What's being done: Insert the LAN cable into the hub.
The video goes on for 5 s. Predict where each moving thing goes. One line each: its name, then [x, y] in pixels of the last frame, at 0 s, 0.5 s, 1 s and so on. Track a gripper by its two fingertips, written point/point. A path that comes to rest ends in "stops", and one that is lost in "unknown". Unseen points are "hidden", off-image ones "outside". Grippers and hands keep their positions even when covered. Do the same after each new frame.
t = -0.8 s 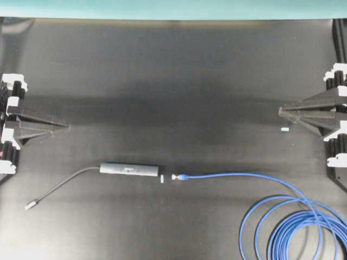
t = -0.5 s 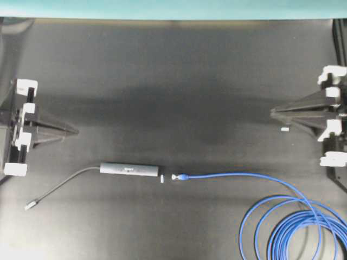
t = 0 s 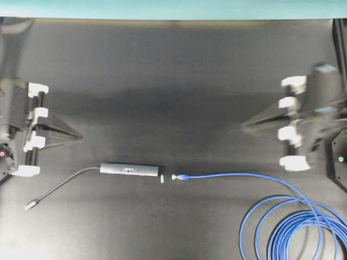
silver hub: [129, 170] [129, 170] [129, 170] [129, 170] [129, 170] [130, 169] [131, 169] [127, 164] [122, 159] [121, 162] [125, 162]
robot's left gripper: [92, 134]/[92, 137] [102, 139]/[102, 143] [118, 130]/[115, 162] [132, 143]/[129, 173] [136, 153]/[133, 181] [137, 157]/[135, 180] [139, 161]/[138, 174] [135, 151]/[134, 164] [130, 150]/[129, 163] [129, 152]/[128, 166] [134, 154]/[133, 168]
robot's right gripper: [242, 127]/[242, 122] [219, 142]/[219, 131] [215, 161]/[215, 125] [208, 160]/[208, 124] [207, 161]/[207, 125] [206, 161]/[206, 125] [203, 165]/[203, 128] [193, 180]/[191, 146] [185, 192]/[182, 162] [185, 183]/[185, 175] [182, 178]/[182, 169]

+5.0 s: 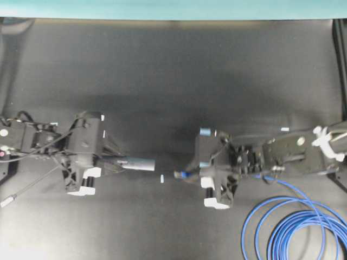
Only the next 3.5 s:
silver hub: [125, 162] [127, 163] [129, 164] [130, 164] [132, 163] [137, 164] [141, 165] [143, 165]
blue LAN cable plug: [182, 174] [176, 171] [170, 169] [166, 166] [168, 167] [170, 169] stops
robot's left gripper: [135, 154]/[133, 168] [138, 155]/[136, 169] [140, 156]/[138, 169] [141, 156]/[139, 169] [143, 154]/[141, 168] [151, 156]/[149, 169] [155, 156]/[153, 170] [158, 157]/[155, 170]
robot's right gripper: [181, 178]/[181, 169] [169, 172]/[169, 163] [166, 172]/[167, 162] [165, 170]/[166, 161] [166, 171]/[166, 161] [168, 172]/[168, 163] stops

